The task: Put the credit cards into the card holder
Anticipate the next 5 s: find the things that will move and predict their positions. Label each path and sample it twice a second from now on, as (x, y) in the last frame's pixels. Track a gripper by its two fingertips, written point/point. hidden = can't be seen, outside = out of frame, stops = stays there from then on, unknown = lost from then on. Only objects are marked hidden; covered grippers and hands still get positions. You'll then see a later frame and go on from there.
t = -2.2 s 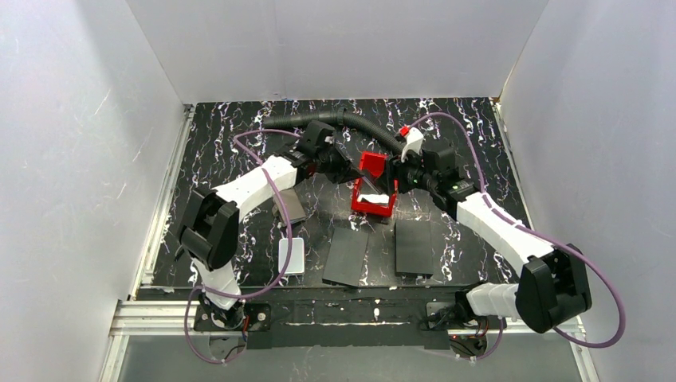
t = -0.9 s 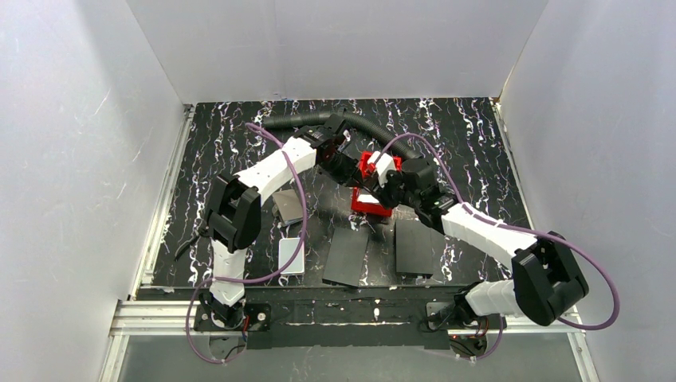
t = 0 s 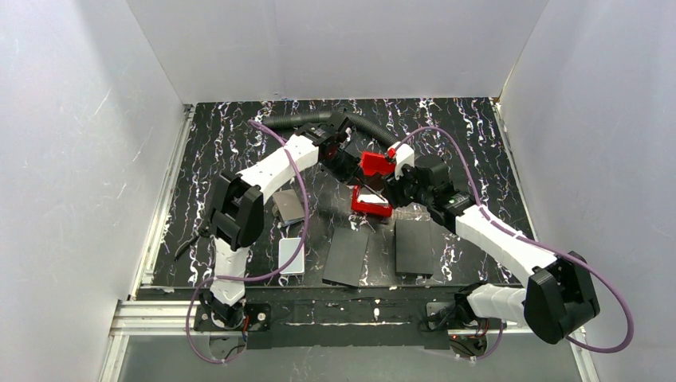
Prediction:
black credit card: (372, 187) (371, 186) (372, 184) (380, 172) (383, 161) (381, 157) (380, 154) (378, 151) (377, 148) (374, 149) (371, 149)
robot's left gripper: (366, 184)/(366, 184) (365, 185)/(365, 185) (365, 184)/(365, 184) (363, 181)/(378, 165) (349, 155)/(364, 142) (366, 162)/(369, 156) (368, 165)/(371, 159) stops
robot's right gripper: (382, 193)/(393, 185) (380, 198)/(388, 190) (379, 199)/(383, 196) (387, 186)/(387, 186) (393, 170)/(393, 170) (385, 163)/(385, 163) stops

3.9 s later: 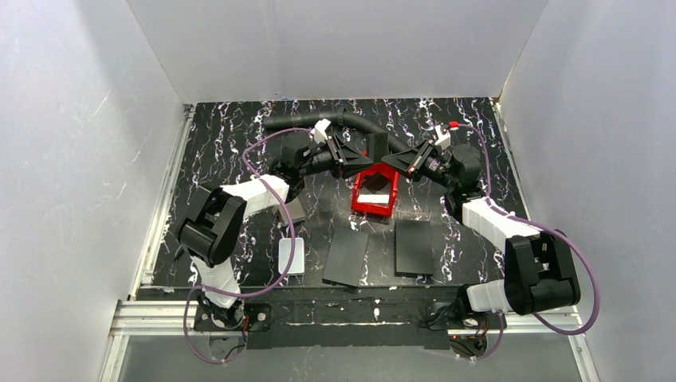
black credit card: (377, 148) (374, 149) (372, 149) (369, 150) (366, 151) (363, 152) (361, 152) (358, 153) (355, 154) (352, 155) (350, 156)
robot's left gripper: (372, 165)/(373, 163) (371, 164)/(372, 162) (371, 166)/(372, 163) (372, 165)/(373, 163) (373, 169)/(373, 169) (372, 176)/(372, 176) stops
robot's right gripper: (384, 158)/(384, 158) (384, 160)/(384, 160) (384, 162)/(384, 162) (385, 161)/(385, 161) (386, 165)/(386, 165) (385, 175)/(386, 177) (388, 177)/(395, 186) (392, 175)/(394, 179) (391, 169)/(391, 172) (391, 171)/(391, 171) (400, 176)/(400, 176)

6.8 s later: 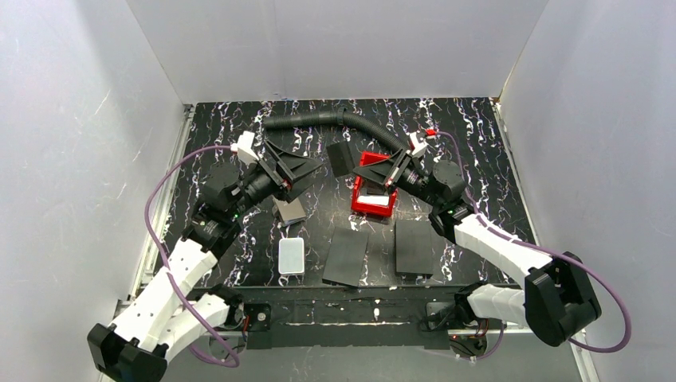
black credit card: (340, 158) (331, 151) (326, 150) (328, 156) (324, 176) hidden hidden hidden hidden (283, 196) (299, 189)
robot's left gripper: (315, 176)/(322, 162) (324, 159)/(326, 155) (325, 155)/(325, 155) (327, 164)/(328, 163) (255, 194)/(275, 178) (259, 206)/(265, 199) (268, 220)/(273, 214) (271, 222)/(278, 215) (271, 222)/(279, 214) (277, 208)/(287, 199) (294, 198)/(303, 190)
robot's right gripper: (355, 169)/(355, 169) (342, 165)/(342, 165) (339, 162)/(338, 170) (332, 161)/(332, 161) (327, 172)/(327, 172) (292, 216)/(292, 216) (287, 219)/(287, 219) (291, 218)/(291, 218) (303, 209)/(303, 209) (317, 190)/(317, 190) (321, 190)/(321, 190)

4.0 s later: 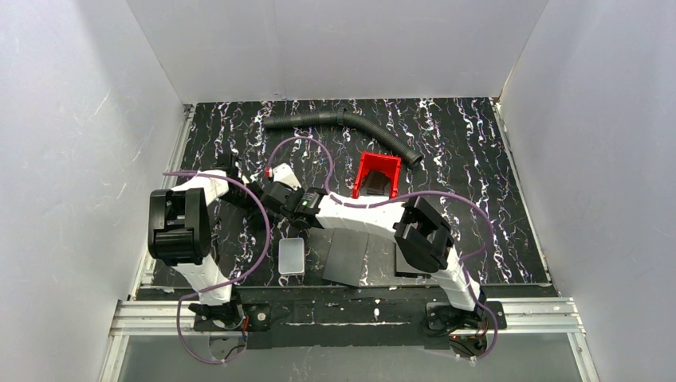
black credit card: hidden (283, 196) (299, 189) (312, 186) (321, 187) (321, 195) (315, 206) (319, 210) (322, 209) (315, 203) (316, 204)
grey folding card holder: hidden (291, 204) (299, 198) (305, 192) (308, 186) (304, 190) (297, 197) (297, 198) (299, 198) (301, 201) (305, 201)
robot's left gripper: (271, 222)/(279, 214) (277, 209)/(286, 200) (294, 198)/(303, 190) (285, 183)/(301, 183) (300, 176)/(302, 176) (288, 200)/(288, 200) (286, 202)/(286, 202) (288, 202)/(288, 202) (291, 201)/(291, 201) (293, 205)/(293, 205) (297, 211)/(302, 209)
robot's right gripper: (303, 209)/(303, 209) (317, 190)/(317, 190) (321, 190)/(321, 190) (320, 188)/(320, 188) (323, 186)/(323, 186) (332, 184)/(332, 184) (313, 207)/(313, 207) (326, 207)/(326, 207) (322, 206)/(322, 206) (319, 203)/(319, 203) (311, 202)/(311, 202)

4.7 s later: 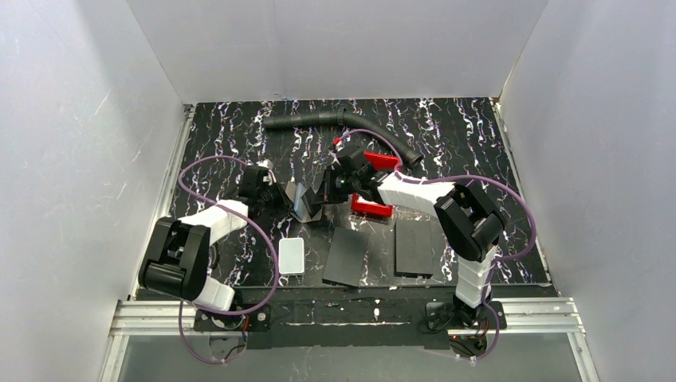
black credit card: (312, 201) (320, 208) (326, 213) (325, 214) (323, 215) (323, 215) (322, 215) (323, 213) (325, 207) (324, 197) (317, 204)
robot's left gripper: (297, 208)/(297, 208) (293, 209)/(301, 205) (290, 204)/(305, 196) (298, 193)/(316, 185) (300, 198)/(316, 193) (296, 197)/(315, 191) (298, 197)/(314, 192) (306, 192)/(311, 191) (301, 194)/(302, 194) (298, 197)/(298, 197) (294, 199)/(294, 199)
robot's right gripper: (313, 201)/(313, 201) (320, 208)/(320, 208) (324, 206)/(324, 206) (322, 209)/(322, 209) (321, 209)/(321, 209) (320, 209)/(320, 209) (320, 209)/(320, 209) (320, 209)/(320, 209) (326, 206)/(326, 206) (321, 195)/(321, 195) (313, 207)/(313, 207)

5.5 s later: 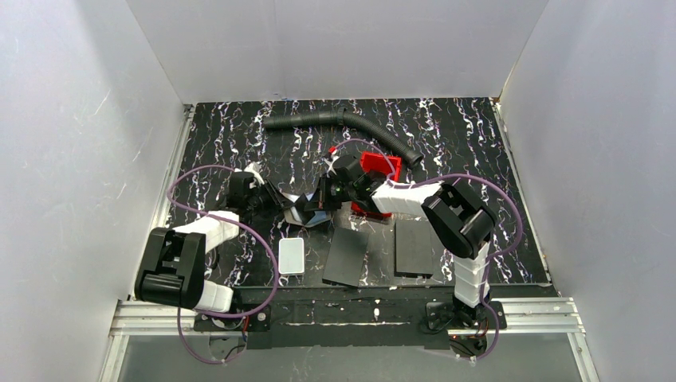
black credit card: (305, 207) (306, 210) (319, 200) (321, 208) (323, 201) (325, 188) (327, 175) (329, 165) (328, 154) (328, 146) (323, 146)
grey folding card holder: (305, 210) (306, 210) (306, 210) (309, 206) (312, 196) (314, 183) (317, 172) (316, 163) (317, 155) stops
robot's left gripper: (290, 206)/(293, 204) (291, 210)/(294, 208) (293, 209)/(293, 209) (298, 203)/(299, 203) (301, 183)/(301, 183) (304, 177)/(304, 177) (303, 170)/(303, 170) (301, 161)/(301, 161) (301, 151)/(301, 151) stops
robot's right gripper: (306, 207)/(306, 207) (307, 211)/(307, 211) (321, 200)/(321, 200) (323, 209)/(323, 209) (324, 200)/(324, 200) (326, 191)/(326, 191) (330, 174)/(330, 174) (331, 164)/(331, 164) (332, 154)/(332, 154) (334, 144)/(334, 144) (329, 149)/(329, 149)

